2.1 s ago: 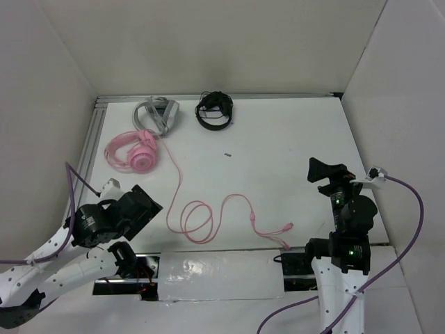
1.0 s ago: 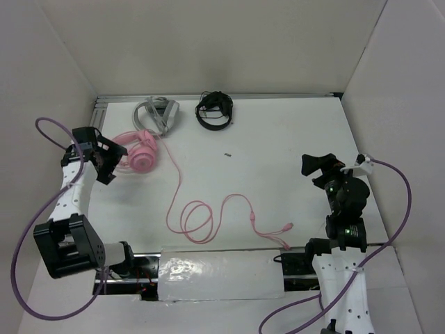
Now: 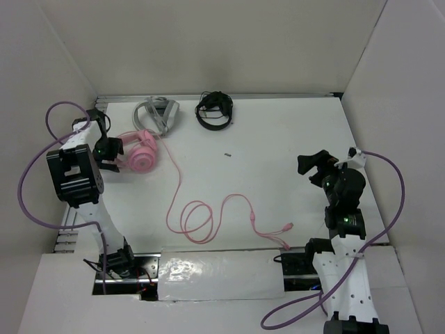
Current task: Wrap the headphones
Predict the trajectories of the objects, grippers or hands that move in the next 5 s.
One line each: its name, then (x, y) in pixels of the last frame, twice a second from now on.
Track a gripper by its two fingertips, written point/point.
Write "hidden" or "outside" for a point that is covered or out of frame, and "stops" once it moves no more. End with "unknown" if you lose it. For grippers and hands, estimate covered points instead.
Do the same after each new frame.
pink headphones: (133, 151) (153, 157) (201, 188) (207, 210) (208, 210) (212, 211) (214, 217) (216, 220) (220, 217) (218, 208) (206, 175)
pink headphone cable: (209, 212) (210, 214) (215, 219) (217, 222) (217, 222) (218, 222) (218, 222) (218, 222) (218, 222) (219, 221) (220, 219)
robot's left gripper: (117, 172)/(121, 155) (131, 167)/(132, 165) (178, 186)/(181, 185) (180, 208)/(182, 207) (179, 209)/(181, 208) (185, 205)/(187, 205) (178, 204)/(202, 202) (180, 198)/(200, 200) (188, 204)/(196, 205) (189, 202)/(189, 202) (178, 168)/(178, 168)
robot's right gripper: (299, 156)/(318, 166) (283, 157)/(302, 163) (235, 177)/(256, 168) (215, 182)/(234, 172) (215, 192)/(235, 179) (221, 191)/(227, 187) (224, 192)/(226, 191) (223, 197)/(224, 195) (225, 193)/(227, 191) (221, 189)/(231, 179) (252, 133)/(279, 127)

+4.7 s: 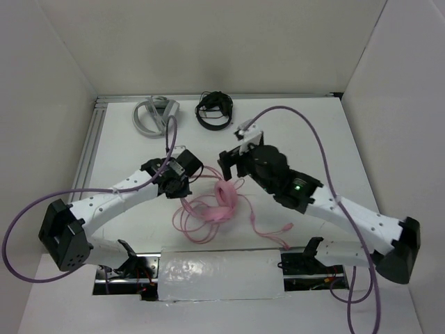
pink headphones: (211, 196) (203, 161) (198, 134) (195, 123) (183, 103) (187, 143) (199, 183) (209, 202) (211, 196) (207, 147) (189, 112)
pink headphone cable: (220, 221) (221, 219) (222, 217) (222, 216) (221, 213) (233, 203) (242, 198) (244, 198) (242, 195) (232, 198) (226, 200)
robot's left gripper: (181, 194)/(181, 194) (169, 147)/(169, 147) (166, 134)/(166, 134) (161, 119)/(161, 119) (144, 103)/(144, 103) (158, 144)/(158, 144) (172, 181)/(172, 181) (189, 195)/(189, 195) (191, 193)/(191, 193) (175, 135)/(175, 135) (162, 118)/(162, 118)
robot's right gripper: (219, 160)/(242, 147) (249, 160)/(274, 153) (221, 191)/(239, 178) (188, 208)/(202, 192) (186, 201)/(186, 201) (228, 178)/(228, 178) (264, 137)/(264, 137) (265, 124)/(265, 124) (259, 134)/(259, 134) (237, 161)/(237, 161) (209, 183)/(209, 183)

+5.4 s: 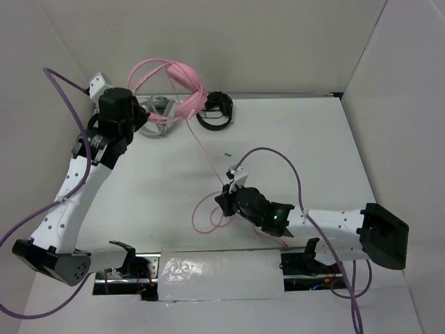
pink headphones: (170, 91) (167, 114) (173, 122) (183, 136) (195, 161) (202, 175) (210, 192) (214, 195) (213, 168) (200, 124) (189, 105)
pink headphone cable: (220, 198) (222, 203) (220, 204) (224, 206) (231, 206) (233, 203) (235, 203) (234, 203) (230, 197) (223, 189) (219, 187)
robot's left gripper: (141, 109)/(141, 109) (141, 132)/(141, 132) (152, 140)/(152, 140) (152, 154)/(152, 154) (165, 162)/(165, 162) (181, 171)/(181, 171) (185, 181)/(185, 181) (193, 177)/(193, 177) (185, 148)/(185, 148) (167, 120)/(167, 120) (150, 95)/(150, 95)
robot's right gripper: (216, 197)/(216, 197) (214, 201)/(214, 201) (193, 220)/(193, 220) (206, 199)/(206, 199) (237, 149)/(237, 149) (244, 133)/(245, 133) (233, 137)/(234, 136) (213, 147)/(214, 145) (194, 167)/(195, 163) (185, 191)/(187, 188) (194, 223)/(194, 223)

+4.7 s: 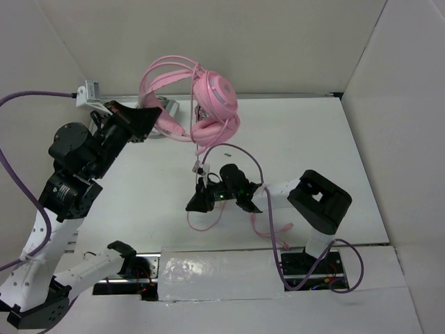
pink headphones: (193, 104) (186, 105) (189, 137) (199, 178) (196, 163) (192, 136) (202, 149) (216, 178) (219, 193) (219, 197) (218, 197)
pink headphone cable: (220, 185) (218, 188) (226, 192) (236, 192) (233, 193) (226, 189) (229, 192) (235, 194) (241, 193) stops
robot's left gripper: (159, 107)/(159, 107) (152, 101)/(152, 101) (162, 152)/(162, 152) (172, 180)/(172, 180) (165, 166)/(165, 166) (162, 139)/(162, 139) (179, 154)/(179, 154) (190, 171)/(190, 171) (196, 185)/(196, 185) (192, 189)/(192, 189) (192, 190)/(192, 190)
robot's right gripper: (186, 208)/(187, 205) (194, 227)/(194, 227) (227, 186)/(227, 186) (251, 144)/(251, 144) (248, 155)/(248, 155) (224, 191)/(224, 191) (211, 178)/(211, 178) (231, 142)/(231, 142) (233, 127)/(233, 127) (261, 119)/(261, 119) (258, 131)/(258, 131)

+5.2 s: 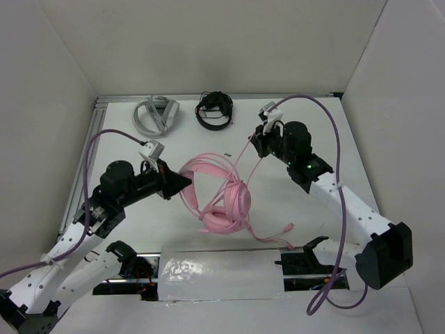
pink headphones: (218, 196) (214, 167) (205, 129) (190, 97) (185, 113) (196, 146) (189, 169) (202, 166) (209, 181) (211, 191) (210, 189)
pink headphone cable: (242, 193) (234, 189) (223, 174) (215, 163) (214, 168) (222, 181) (223, 193) (236, 184) (240, 186) (234, 190) (230, 183)
robot's left gripper: (191, 180)/(191, 180) (187, 152)/(187, 152) (171, 128)/(171, 128) (154, 98)/(154, 98) (151, 121)/(151, 121) (166, 156)/(166, 156) (161, 174)/(161, 174) (172, 168)/(172, 168) (182, 173)/(182, 173) (189, 180)/(189, 180) (182, 167)/(182, 167)
robot's right gripper: (249, 137)/(249, 137) (206, 158)/(207, 156) (191, 184)/(192, 182) (189, 221)/(189, 221) (211, 211)/(211, 211) (229, 194)/(229, 194) (237, 184)/(237, 184) (236, 153)/(236, 153) (242, 134)/(243, 133) (226, 146)/(227, 143) (226, 149)/(226, 148)

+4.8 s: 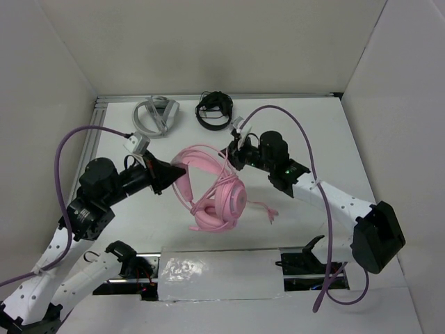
pink headphones: (211, 190) (207, 187) (207, 186) (214, 169) (210, 156) (208, 150) (198, 110) (183, 101) (190, 135) (204, 169) (213, 182)
pink headphone cable: (229, 187) (231, 178) (233, 176) (223, 172) (212, 156) (208, 152) (196, 132) (187, 129) (196, 147) (212, 170) (220, 179)
robot's left gripper: (185, 169)/(185, 169) (179, 170)/(179, 170) (179, 172)/(179, 172) (186, 152)/(186, 152) (178, 133)/(178, 133) (176, 132)/(176, 132) (166, 110)/(166, 110) (150, 112)/(150, 112) (157, 148)/(157, 148) (176, 171)/(176, 171) (188, 176)/(188, 176)
robot's right gripper: (219, 152)/(220, 152) (244, 131)/(244, 131) (253, 134)/(253, 134) (213, 157)/(214, 156) (196, 174)/(201, 168) (189, 180)/(192, 176) (181, 205)/(181, 205) (191, 213)/(191, 213) (229, 185)/(229, 185) (242, 154)/(242, 154) (231, 156)/(231, 156)

